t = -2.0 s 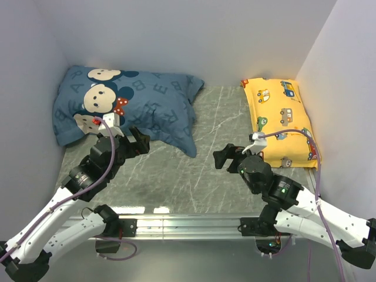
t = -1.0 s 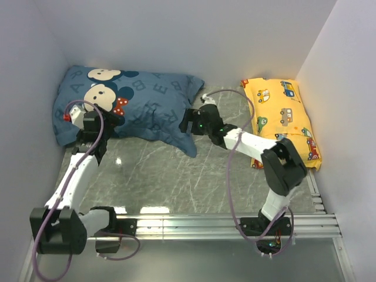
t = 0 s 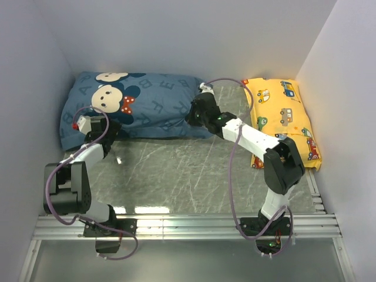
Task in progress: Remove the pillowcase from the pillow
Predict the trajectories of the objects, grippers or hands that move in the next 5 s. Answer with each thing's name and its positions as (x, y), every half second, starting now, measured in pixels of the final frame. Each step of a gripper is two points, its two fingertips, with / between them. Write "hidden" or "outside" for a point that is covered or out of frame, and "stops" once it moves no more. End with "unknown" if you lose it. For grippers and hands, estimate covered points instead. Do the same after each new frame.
blue cartoon pillowcase: (132, 107) (136, 108) (138, 108) (139, 108) (142, 116) (147, 133) (149, 128) (154, 120) (154, 120) (149, 120) (147, 119)
white pillow: hidden hidden hidden hidden hidden (148, 134) (148, 127) (150, 117) stops
robot's left gripper: (108, 142)/(117, 126) (119, 137)/(129, 123) (129, 132)/(140, 120) (137, 120)/(138, 119) (124, 105)/(124, 105) (143, 98)/(143, 98) (147, 91)/(161, 84) (162, 103)/(180, 99) (169, 125)/(185, 123) (156, 118)/(156, 118) (152, 121)/(158, 120)
robot's right gripper: (187, 118)/(187, 118) (191, 114)/(191, 114) (192, 112)/(192, 112) (192, 113)/(192, 113) (195, 109)/(195, 109) (202, 110)/(203, 110) (206, 105)/(222, 108) (190, 121)/(206, 122) (199, 134)/(201, 135) (214, 145)/(214, 145) (208, 152)/(208, 152)

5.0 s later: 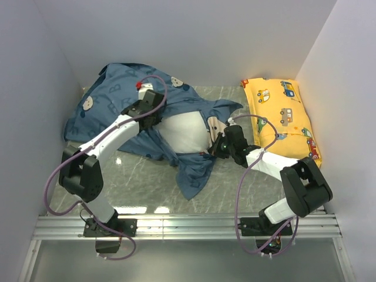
blue cartoon pillowcase: (147, 119) (147, 119) (147, 119) (148, 119) (147, 116) (146, 116) (144, 116) (141, 116) (141, 118) (136, 119) (134, 124)
white pillow: (151, 114) (151, 114) (151, 114) (152, 114) (149, 111) (147, 110) (145, 110) (144, 112) (144, 117) (148, 121) (156, 124)
robot's left gripper: (150, 120)/(153, 120) (166, 110)/(183, 111) (184, 136)/(204, 140) (195, 135)/(195, 135) (188, 120)/(188, 120) (183, 118)/(183, 118) (177, 115)/(177, 115) (176, 120)/(176, 119) (172, 139)/(172, 139) (169, 140)/(169, 140) (150, 139)/(150, 139)
robot's right gripper: (208, 152)/(208, 152) (208, 151)/(208, 151) (208, 150)/(208, 150) (208, 149)/(208, 149) (200, 146)/(200, 146) (203, 154)/(203, 154) (199, 156)/(199, 156) (199, 159)/(199, 159) (190, 151)/(204, 152) (203, 133)/(204, 134) (213, 126)/(214, 126)

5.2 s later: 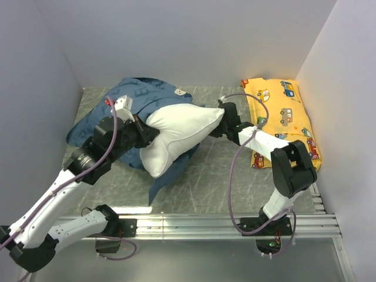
blue cartoon pillowcase: (134, 126) (133, 120) (138, 120) (148, 127) (151, 128) (152, 128) (153, 128) (155, 129) (156, 132) (155, 136) (152, 134)
white pillow: (160, 125) (160, 115) (165, 116) (174, 127) (177, 129) (178, 129) (179, 129) (182, 129) (187, 131) (190, 135) (187, 133)
robot's left gripper: (158, 130)/(158, 130) (168, 107)/(169, 107) (195, 120)/(195, 120) (213, 135)/(213, 135) (212, 136)/(219, 136) (144, 100)/(160, 93) (132, 109)/(145, 101) (139, 97)/(139, 97) (113, 92)/(113, 92) (113, 91)/(119, 87) (113, 128)/(125, 120)
robot's right gripper: (200, 131)/(203, 132) (193, 161)/(201, 164) (203, 153)/(215, 154) (205, 150)/(220, 152) (214, 151)/(214, 151) (218, 151)/(218, 151) (218, 151)/(219, 151) (219, 149)/(220, 149) (230, 144)/(231, 144) (234, 149)/(235, 149) (230, 146)/(231, 146)

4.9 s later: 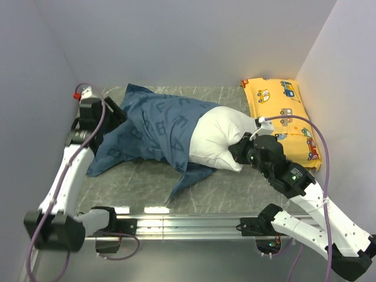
blue cartoon pillowcase: (152, 134) (153, 132) (152, 129) (150, 124) (146, 127) (144, 140) (145, 142) (145, 143) (147, 144) (149, 144) (145, 140)
white pillow: (187, 133) (186, 132) (185, 129) (185, 127) (182, 133) (176, 150) (176, 152) (175, 152) (175, 153) (173, 153) (178, 147)
robot's left gripper: (114, 122)/(126, 114) (120, 150)/(132, 141) (126, 138)/(126, 138) (99, 112)/(99, 112) (98, 109)/(98, 109) (92, 80)/(105, 71) (147, 107)/(161, 105) (151, 106)/(151, 106) (150, 105)/(150, 105) (143, 100)/(143, 100) (104, 90)/(104, 90)
robot's right gripper: (230, 147)/(231, 147) (228, 146)/(229, 146) (229, 142)/(230, 142) (235, 132)/(236, 132) (225, 153)/(226, 153) (217, 181)/(218, 181) (213, 186)/(214, 186) (211, 178)/(223, 177) (217, 147)/(236, 150) (218, 146)/(218, 146) (234, 136)/(234, 136)

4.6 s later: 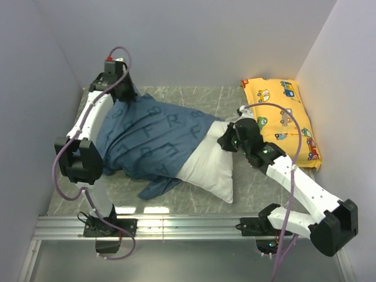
blue cartoon pillowcase: (147, 142) (144, 140) (144, 138) (145, 138) (145, 137) (149, 140) (156, 144) (156, 143) (152, 140) (144, 138) (141, 134)
white pillow: (174, 150) (180, 146) (182, 145) (181, 147) (182, 147) (188, 147) (196, 146) (193, 147) (192, 147) (189, 148) (188, 151)
robot's left gripper: (134, 96)/(134, 96) (101, 91)/(101, 91) (106, 70)/(115, 64) (132, 116)/(148, 112) (140, 124)/(146, 123) (117, 117)/(117, 117) (120, 111)/(131, 105) (136, 126)/(145, 122) (123, 111)/(123, 111) (114, 104)/(114, 104) (123, 101)/(123, 101)
robot's right gripper: (221, 140)/(221, 140) (235, 137)/(235, 137) (229, 143)/(229, 143) (221, 141)/(232, 143) (196, 149)/(214, 146) (206, 148)/(206, 148) (222, 145)/(222, 145) (218, 146)/(218, 146) (219, 146)/(219, 146) (217, 144)/(217, 144) (187, 160)/(205, 150)

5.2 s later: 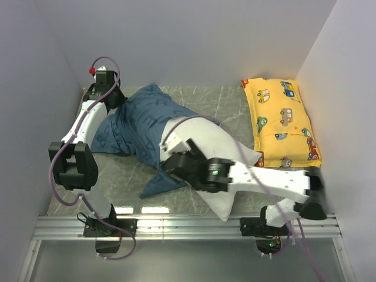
blue cartoon pillowcase: (141, 133) (143, 128) (148, 124) (147, 126) (151, 123) (141, 129) (140, 126) (131, 133) (130, 137) stops
white pillow: (189, 152) (190, 149) (191, 148) (190, 153) (190, 153) (194, 157) (203, 160) (222, 153) (214, 139) (191, 135) (184, 130)
robot's left gripper: (123, 101)/(123, 101) (124, 100)/(129, 97) (113, 103)/(126, 94) (129, 123)/(139, 113) (128, 103)/(128, 103) (107, 95)/(107, 95) (113, 94)/(113, 94) (95, 95)/(95, 95) (91, 104)/(91, 104) (96, 104)/(104, 95) (114, 98)/(126, 89)
robot's right gripper: (176, 167)/(192, 153) (188, 158)/(188, 158) (185, 142)/(185, 142) (184, 145)/(184, 145) (188, 146)/(188, 146) (207, 143)/(207, 143) (219, 143)/(219, 143) (238, 141)/(238, 141) (225, 113)/(225, 113) (182, 133)/(182, 133) (169, 129)/(173, 129)

